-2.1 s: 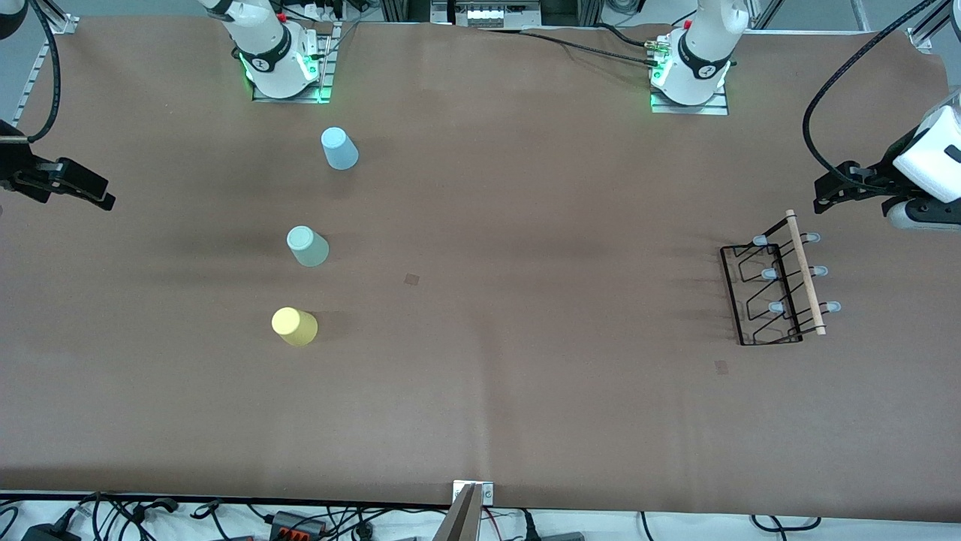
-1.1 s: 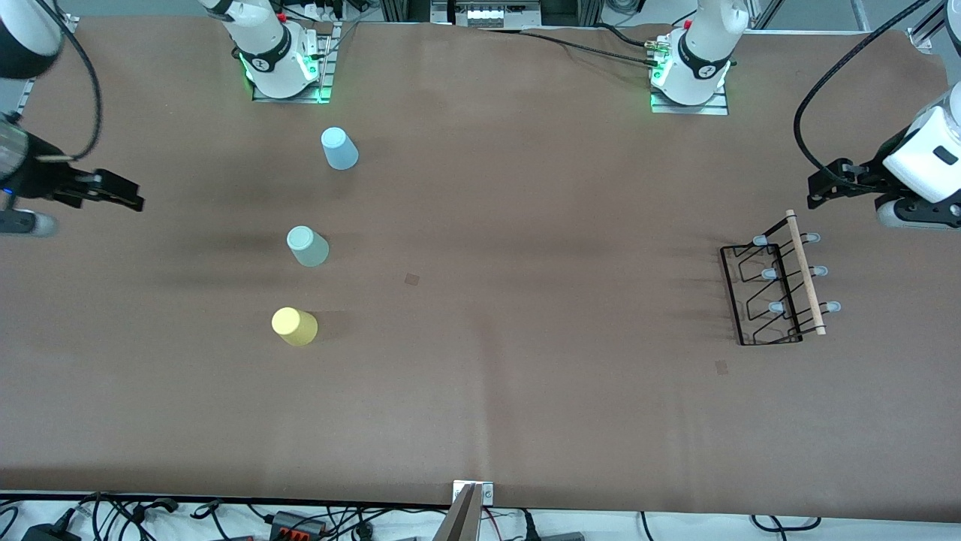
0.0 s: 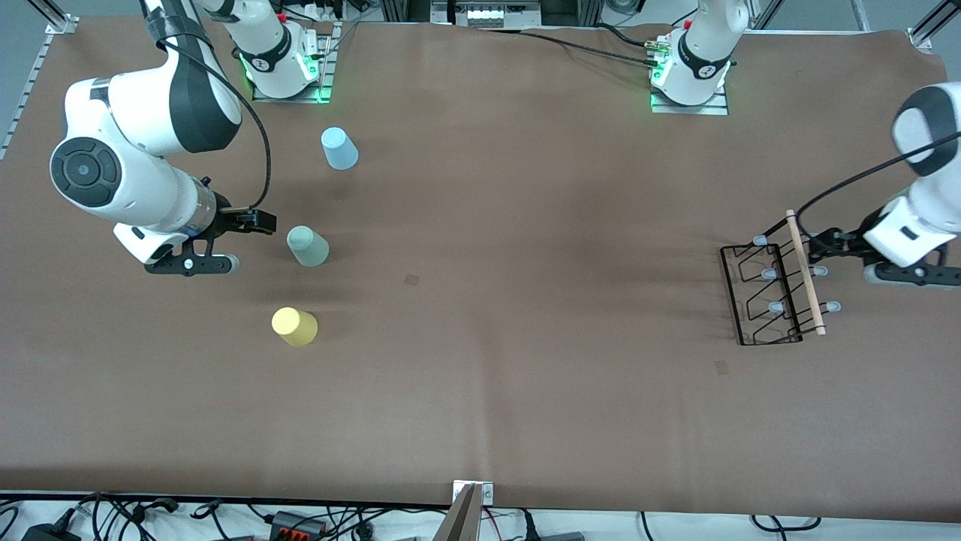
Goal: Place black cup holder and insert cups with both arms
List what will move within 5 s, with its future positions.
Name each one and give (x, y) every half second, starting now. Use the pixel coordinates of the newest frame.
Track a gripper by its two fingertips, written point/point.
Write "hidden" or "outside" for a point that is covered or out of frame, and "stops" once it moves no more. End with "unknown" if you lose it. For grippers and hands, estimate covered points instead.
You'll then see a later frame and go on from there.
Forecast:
black wire cup holder with wooden handle: (776, 283) (776, 283) (776, 283) (775, 283) (735, 279) (684, 274) (630, 270) (576, 266) (527, 261) (515, 248) (512, 245)
robot's left gripper: (811, 260)/(861, 264) (789, 265)/(832, 268) (791, 269)/(809, 270) (796, 269)/(804, 269) (800, 270)/(808, 270) (717, 260)/(726, 261) (613, 248)/(621, 248) (554, 243)/(561, 243) (523, 234)/(531, 235) (509, 226)/(516, 226) (499, 224)/(521, 225)
robot's right gripper: (219, 229)/(267, 230) (211, 231)/(259, 232) (211, 232)/(259, 234) (204, 232)/(253, 234) (207, 242)/(255, 244) (256, 248)/(299, 252) (278, 241)/(318, 244) stops

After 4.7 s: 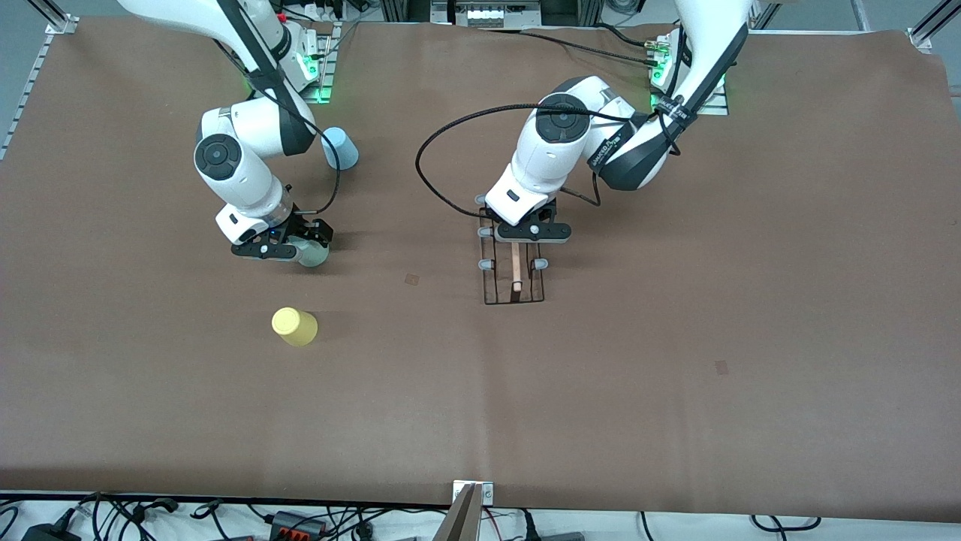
pale green cup: (308, 245) (309, 247) (311, 243) (314, 214) (413, 192) (470, 185) (479, 196) stops
robot's left gripper: (508, 226)/(515, 226) (492, 225)/(525, 225) (542, 202)/(592, 212) (630, 193)/(683, 209) (730, 191)/(788, 205) (785, 198)/(843, 211) (789, 174)/(848, 189) (792, 167)/(853, 180) (796, 174)/(859, 180) stops
robot's right gripper: (285, 243)/(323, 245) (289, 245)/(322, 247) (288, 248)/(314, 248) (286, 210)/(315, 214) (399, 178)/(426, 189) (462, 173)/(487, 185) (460, 176)/(492, 190) (400, 200)/(442, 215) (261, 276)/(305, 282) (263, 318)/(304, 315) (271, 328)/(310, 323)

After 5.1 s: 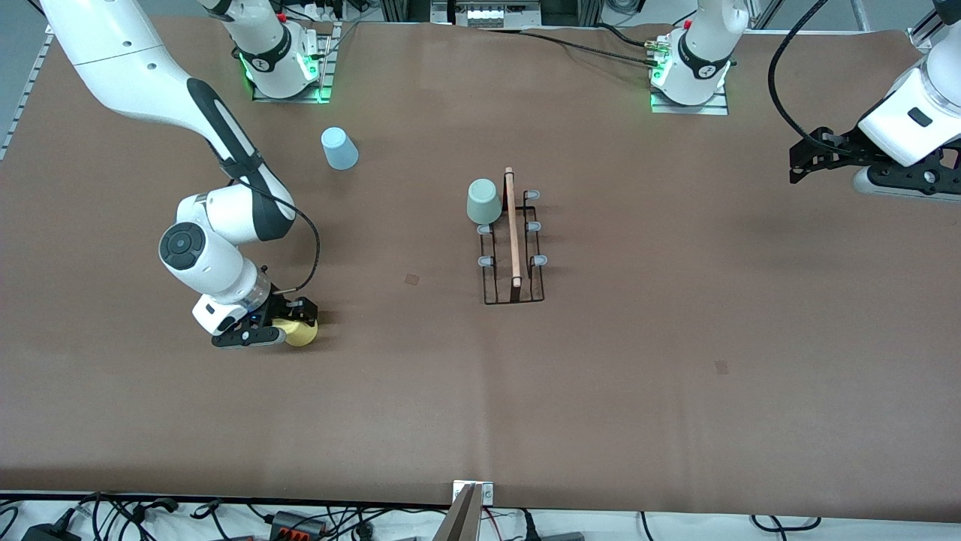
yellow cup: (294, 326) (286, 322) (348, 286) (456, 252) (480, 249) (486, 256) (487, 266) stops
robot's right gripper: (273, 328)/(310, 324) (267, 323)/(297, 318) (333, 277)/(366, 284) (441, 241)/(472, 248) (466, 239)/(496, 244) (467, 246)/(498, 251) (440, 261)/(482, 269) (244, 257)/(296, 265) (13, 199)/(75, 214) (30, 178)/(89, 193) (18, 180)/(81, 187)

